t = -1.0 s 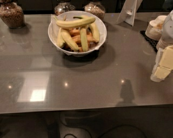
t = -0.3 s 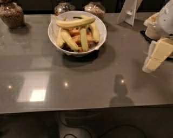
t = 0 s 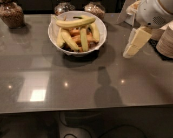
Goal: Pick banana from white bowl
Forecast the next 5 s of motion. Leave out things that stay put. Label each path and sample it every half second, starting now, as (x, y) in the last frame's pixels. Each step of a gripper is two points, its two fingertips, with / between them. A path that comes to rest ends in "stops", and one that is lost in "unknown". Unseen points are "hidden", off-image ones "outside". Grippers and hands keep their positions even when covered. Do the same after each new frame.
yellow banana: (75, 23) (75, 23) (75, 23) (75, 23) (75, 23) (75, 23) (75, 23) (76, 23) (77, 22) (79, 17) (85, 16)
robot gripper: (126, 56)/(128, 12) (114, 47)/(117, 3) (102, 41)/(105, 2) (90, 35)/(93, 4) (79, 30)/(82, 6) (75, 32)/(78, 9) (75, 32)/(77, 13) (75, 31)/(76, 16) (74, 27)/(76, 17) (78, 24)/(80, 13) (85, 23)/(86, 12)

